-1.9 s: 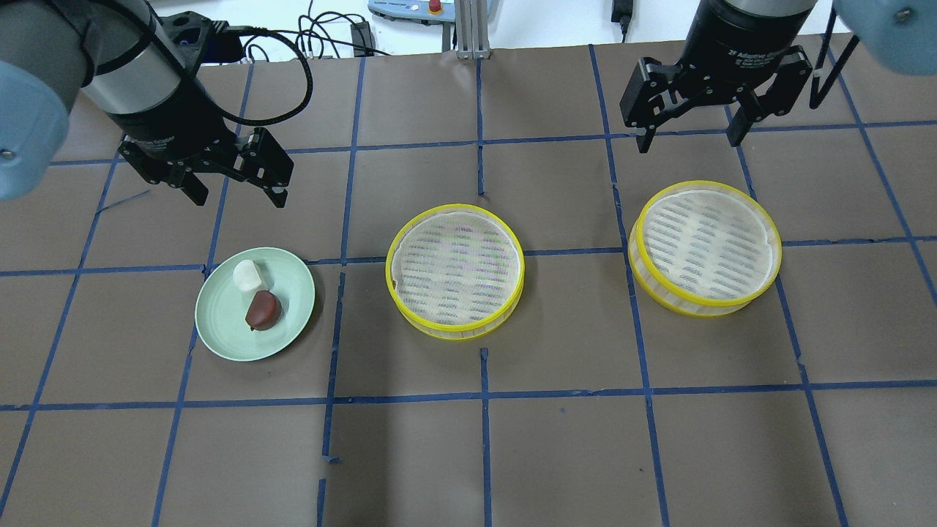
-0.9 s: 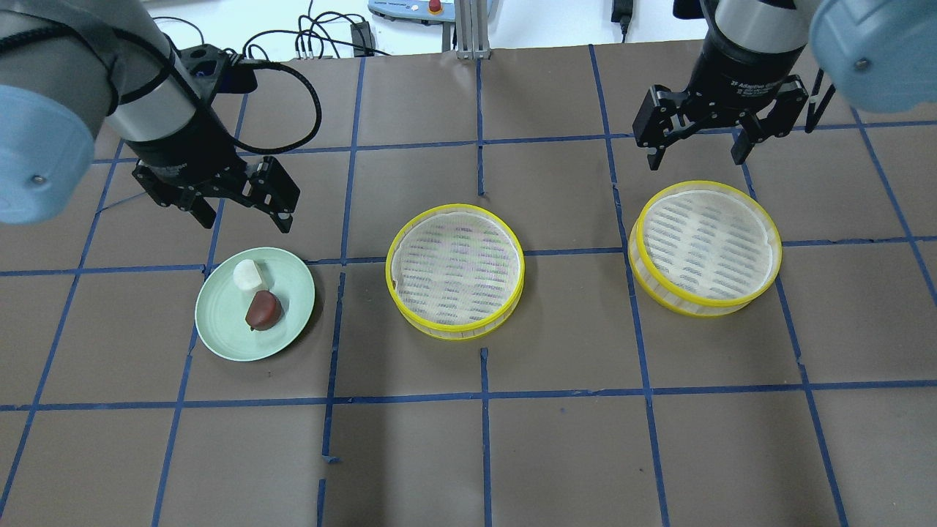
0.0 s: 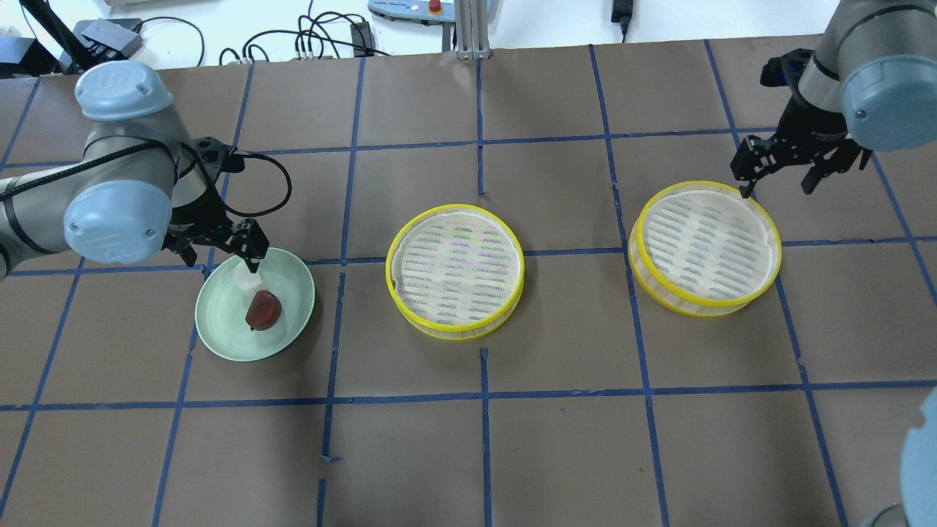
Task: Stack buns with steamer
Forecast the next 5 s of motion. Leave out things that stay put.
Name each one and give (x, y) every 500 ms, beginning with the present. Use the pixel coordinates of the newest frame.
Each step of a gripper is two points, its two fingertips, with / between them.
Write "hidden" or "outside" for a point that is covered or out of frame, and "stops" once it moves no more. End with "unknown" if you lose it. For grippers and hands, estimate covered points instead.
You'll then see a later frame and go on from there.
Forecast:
white bun: (247, 274) (247, 274) (247, 274) (247, 274) (245, 278) (250, 247) (356, 247) (438, 250) (449, 258) hidden hidden
yellow-rimmed steamer tray: (704, 247) (704, 247) (700, 247) (713, 227) (721, 218) (685, 206) (644, 206) (613, 205) (600, 208) (531, 228) (471, 246)
robot's left gripper: (194, 262)/(250, 267) (208, 268)/(258, 273) (214, 270)/(263, 274) (223, 274)/(261, 277) (239, 273)/(245, 273) (239, 235)/(244, 235) (353, 227)/(357, 226) (435, 247)/(445, 243) (411, 239)/(461, 222) (293, 234)/(347, 234) (231, 298)/(281, 303)
robot's right gripper: (746, 194)/(804, 191) (750, 234)/(795, 232) (760, 246)/(772, 246) (776, 227)/(781, 227) (792, 214)/(797, 214) (763, 204)/(768, 204) (689, 206)/(695, 206) (684, 210)/(689, 210) (674, 210)/(680, 210) (611, 228)/(616, 228) (542, 250)/(548, 250)

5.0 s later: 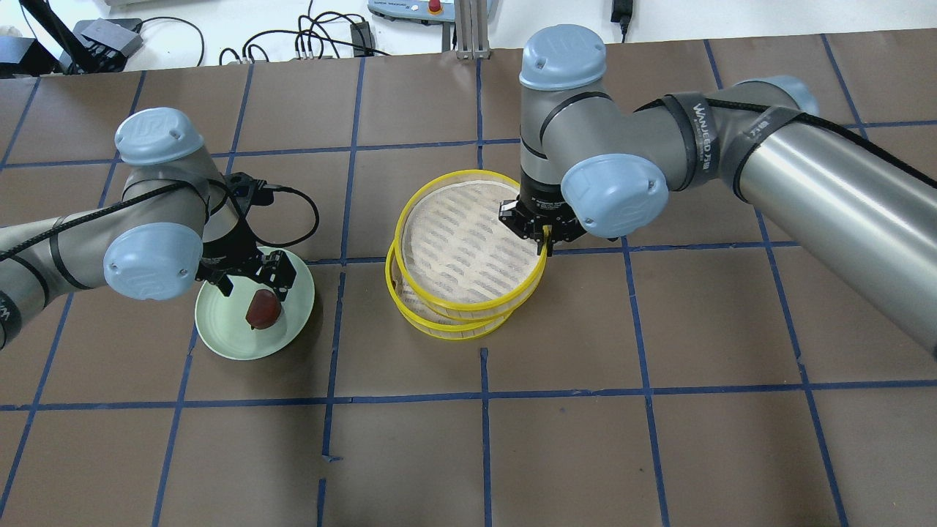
brown bun: (263, 309) (263, 309) hidden hidden hidden hidden hidden hidden (437, 250) stops
yellow-rimmed steamer tray: (471, 246) (462, 254) (457, 256) stops
robot's left gripper: (231, 297)/(282, 302) (241, 325)/(278, 328) (249, 290)/(257, 291) (241, 256)/(249, 257) (280, 222)/(286, 223) (294, 208)/(300, 208) (336, 207)/(342, 207) (408, 227)/(414, 226) (427, 235)/(458, 228) (382, 204)/(442, 202) (249, 157)/(316, 157)
robot's right gripper: (543, 250)/(548, 250) (533, 259)/(538, 259) (526, 266)/(531, 266) (524, 264)/(529, 264) (523, 263)/(527, 263) (518, 263)/(523, 264) (514, 252)/(543, 254) (590, 197)/(659, 203) (639, 176)/(720, 183) stops

